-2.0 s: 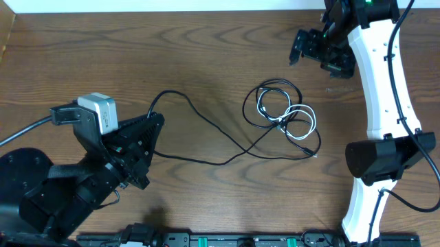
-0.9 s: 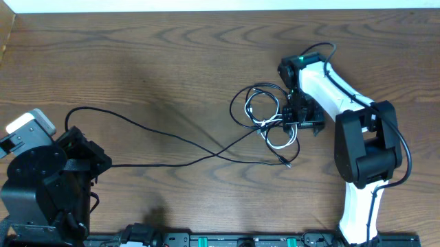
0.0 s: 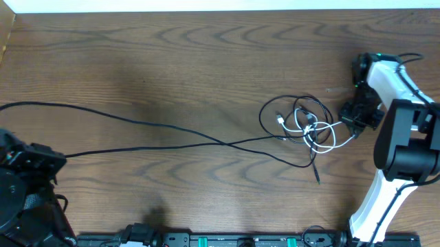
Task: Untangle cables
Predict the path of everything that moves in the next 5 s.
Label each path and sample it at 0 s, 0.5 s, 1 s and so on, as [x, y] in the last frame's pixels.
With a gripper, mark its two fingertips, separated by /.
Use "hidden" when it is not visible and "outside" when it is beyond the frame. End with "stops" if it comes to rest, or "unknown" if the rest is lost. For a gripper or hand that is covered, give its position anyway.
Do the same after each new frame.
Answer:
long black cable: [165, 130] [174, 138] [183, 146] [190, 149] [198, 150] [200, 151] [200, 150] [200, 148] [201, 147] stops
short black cable: [304, 129] [293, 134] [281, 139] [279, 140] [279, 141] [279, 140] [280, 137] [285, 135] [292, 134] [300, 132] [302, 132]
white cable: [313, 130] [297, 134] [282, 137] [278, 138] [278, 138] [279, 138] [280, 135] [285, 133] [292, 130] [300, 128] [302, 127]
robot's left gripper: [0, 132]/[2, 130] outside [28, 90]/[30, 89] [104, 73]/[106, 72] [110, 91]/[112, 91] [109, 95]/[111, 95] [109, 96]/[111, 96] [98, 105]/[100, 104] [84, 108]/[85, 107] [81, 108]/[83, 107] [71, 114]/[72, 113]
robot's right gripper: [355, 136]/[355, 136] [351, 134]/[353, 135] [294, 126]/[321, 135] [289, 112]/[321, 119] [252, 134]/[283, 127] [257, 149]/[285, 146] [264, 147]/[283, 145] [313, 110]/[313, 110] [260, 130]/[280, 128] [235, 164]/[265, 152] [243, 172]/[261, 155]

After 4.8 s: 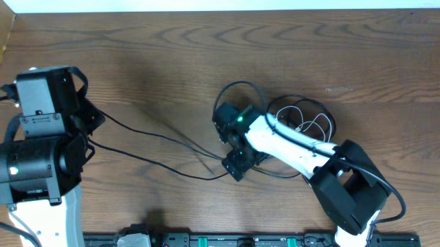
long black cable: [201, 144] [203, 145] [201, 134] [199, 106] [203, 96] [200, 113] [203, 130] [202, 130] [201, 129] [197, 122] [199, 105]
short black cable: [302, 132] [302, 132] [301, 134] [287, 133] [285, 131] [285, 131] [285, 131] [285, 131] [285, 131] [283, 131] [281, 120]
white cable: [302, 127] [302, 127] [301, 130] [274, 121] [284, 125] [284, 125] [284, 125] [284, 125] [284, 125] [282, 127] [283, 116]
robot's left gripper: [69, 114]/[70, 113] [72, 114]/[73, 113] [73, 114]/[74, 113] [76, 113]/[78, 111] [78, 113]/[79, 111] [78, 113]/[79, 111] [79, 112]/[81, 110] stops
robot's right gripper: [237, 175]/[260, 156] [249, 174]/[264, 159] [250, 154]/[250, 154] [267, 59]/[267, 59] [317, 37]/[317, 37] [246, 9]/[267, 7] [231, 84]/[262, 77] [235, 137]/[254, 115] [247, 149]/[258, 131] [256, 142]/[256, 142] [253, 83]/[253, 83]

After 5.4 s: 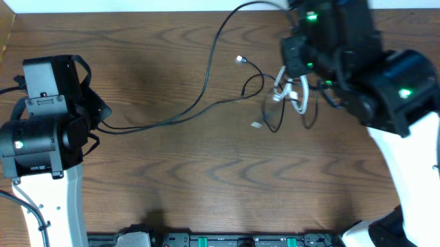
long black cable: [213, 86] [215, 85] [217, 90] [208, 91] [198, 97] [189, 104] [169, 127] [161, 135] [157, 141] stops
short black cable: [282, 99] [284, 96] [288, 103] [307, 119] [310, 118] stops
white cable: [291, 91] [296, 89] [305, 102] [325, 117] [327, 118] stops
robot's left gripper: [81, 110]/[82, 109] [81, 110]/[82, 109] [81, 111]/[82, 109] [81, 111]/[82, 110] [80, 110]/[82, 108] [76, 110]/[78, 108] [49, 128]/[61, 114] [89, 116]/[102, 103] [146, 128]/[161, 120] [176, 138]/[191, 133] [198, 137]/[213, 132]
robot's right gripper: [295, 34]/[295, 34] [302, 30]/[302, 30] [334, 44]/[334, 44] [310, 44]/[310, 44] [277, 29]/[277, 29] [245, 80]/[245, 80] [232, 125]/[236, 123] [233, 128]/[260, 123] [256, 135]/[277, 133] [260, 137]/[281, 135] [265, 142]/[283, 139]

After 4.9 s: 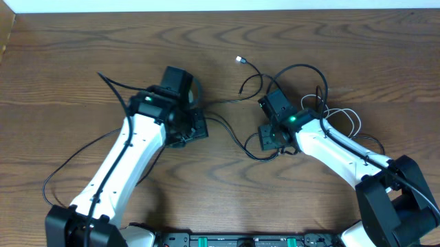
robot's left gripper: [191, 136]/[206, 132] [219, 140]/[233, 136] [227, 141]/[235, 138] [228, 138]/[229, 138] [230, 138]/[232, 138] [208, 126]/[209, 125] [177, 127]/[182, 126] [196, 122]/[209, 120] [100, 128]/[113, 111] [44, 180]/[56, 164] [37, 187]/[54, 175]
robot's right gripper: [263, 139]/[281, 136] [271, 142]/[286, 141] [272, 142]/[282, 142] [273, 142]/[280, 142] [276, 142]/[276, 142] [280, 143]/[280, 143] [276, 130]/[280, 131] [266, 135]/[283, 140] [255, 138]/[280, 143] [234, 142]/[259, 142] [227, 150]/[253, 149]

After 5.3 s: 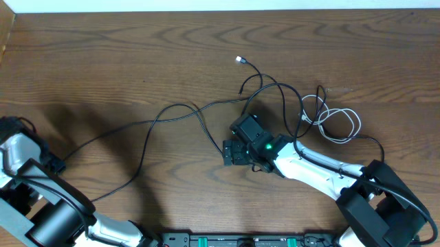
long black cable: [153, 138] [149, 137] [147, 136] [144, 135] [142, 104] [142, 89] [144, 102] [144, 102] [144, 102] [144, 102] [143, 97]
robot's left gripper: [35, 192]/[51, 178] [34, 197]/[45, 182] [33, 192]/[43, 178] [40, 183]/[41, 182] outside outside/[21, 62] [13, 83]/[50, 69] [52, 84]/[82, 67] [59, 95]/[89, 77] stops
robot's right gripper: [224, 152]/[252, 151] [222, 151]/[251, 148] [222, 151]/[251, 148] [222, 150]/[251, 148] [222, 150]/[251, 147] [222, 150]/[251, 147] [222, 149]/[251, 147] [211, 139]/[241, 121] [201, 148]/[224, 126] [183, 129]/[199, 113] [196, 119]/[196, 119]

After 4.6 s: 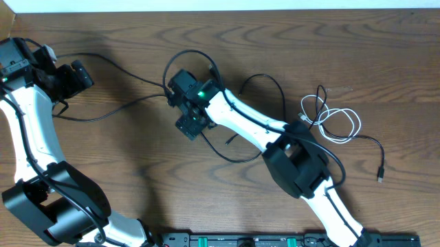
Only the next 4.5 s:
long black cable: [144, 102] [143, 96] [143, 74] [154, 67] [157, 67] [157, 67] [157, 58] [165, 60] stops
robot's right gripper: [186, 132]/[200, 118] [197, 111]/[197, 111] [186, 7]/[187, 6] [191, 86]/[212, 67] [178, 120]/[196, 97] [194, 103]/[203, 94] [202, 71]/[202, 71] [222, 28]/[251, 11] [205, 75]/[233, 63] [258, 66]/[292, 62]

